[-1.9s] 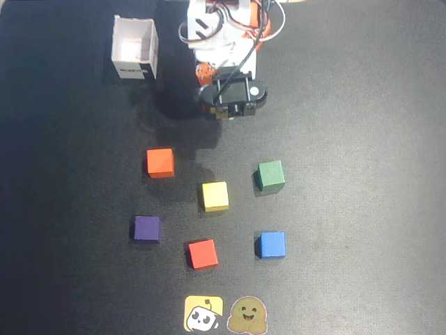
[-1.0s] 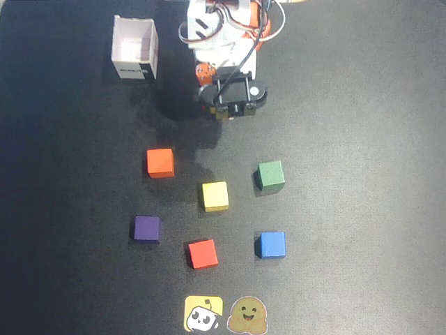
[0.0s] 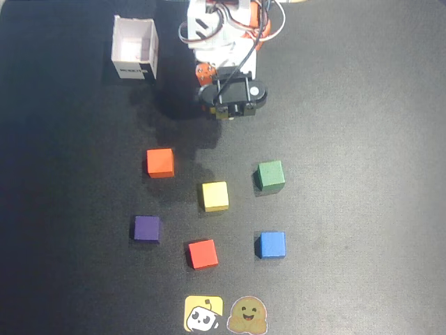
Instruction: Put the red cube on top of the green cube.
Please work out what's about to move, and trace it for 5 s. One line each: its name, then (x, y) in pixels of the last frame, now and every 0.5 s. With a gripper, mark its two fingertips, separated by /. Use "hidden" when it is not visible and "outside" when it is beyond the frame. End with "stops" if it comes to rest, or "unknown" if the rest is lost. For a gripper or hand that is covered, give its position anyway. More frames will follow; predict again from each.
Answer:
gripper: (226, 118)/(226, 118) (226, 118)/(226, 118) (226, 118)/(226, 118) (226, 118)/(226, 118) (226, 118)/(226, 118) (226, 118)/(226, 118) (224, 119)/(224, 119) (226, 135)/(210, 135) (223, 192)/(198, 191) (217, 238)/(193, 240) (220, 240)/(197, 245)

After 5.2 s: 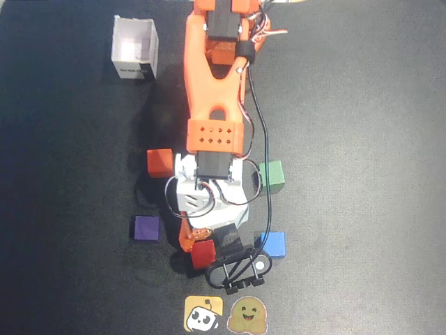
red cube: (203, 254) (204, 254) (208, 255) (206, 250) (220, 218) (243, 170) (267, 167) stops
gripper: (220, 242)/(197, 248) (220, 250)/(197, 257) (217, 253)/(202, 257) (217, 252)/(202, 254) (224, 235)/(208, 235) (261, 183)/(246, 185) (283, 169)/(268, 172) (282, 168)/(267, 171) (281, 168)/(267, 171) (281, 168)/(265, 170) (281, 169)/(259, 172)

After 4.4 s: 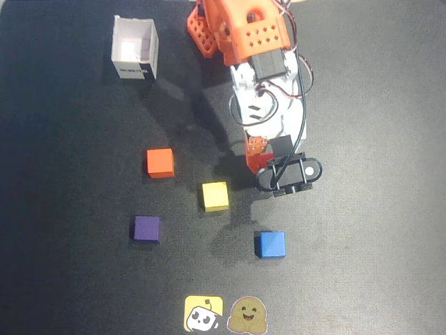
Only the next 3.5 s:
gripper: (281, 168)/(266, 170) (281, 169)/(259, 172) (282, 169)/(259, 171) (274, 161)/(267, 162) (241, 141)/(241, 141) (229, 136)/(229, 136) (228, 123)/(227, 123) (228, 118)/(228, 118)

